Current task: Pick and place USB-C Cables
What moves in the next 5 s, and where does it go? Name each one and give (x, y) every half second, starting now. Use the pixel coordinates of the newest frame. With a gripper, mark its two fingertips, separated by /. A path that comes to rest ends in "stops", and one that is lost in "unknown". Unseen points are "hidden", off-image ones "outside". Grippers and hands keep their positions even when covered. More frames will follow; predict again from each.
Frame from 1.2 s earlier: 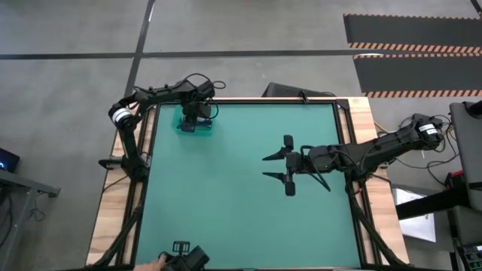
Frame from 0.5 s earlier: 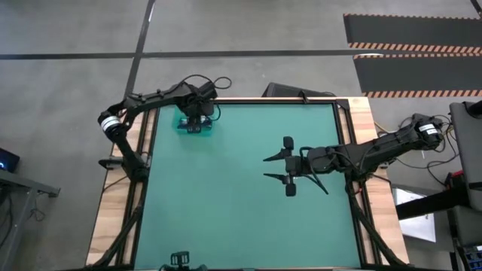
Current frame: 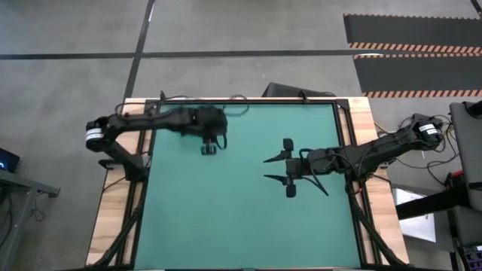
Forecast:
robot's left gripper: (215, 129)/(215, 134) (222, 167)/(221, 172) (210, 175)/(209, 181) (196, 165)/(196, 167) (189, 155)/(189, 155) stops
robot's right gripper: (264, 174)/(264, 163) (265, 169)/(265, 158) (275, 158)/(277, 147) (289, 154)/(291, 143) (302, 149)/(304, 140) (310, 146)/(311, 140) stops

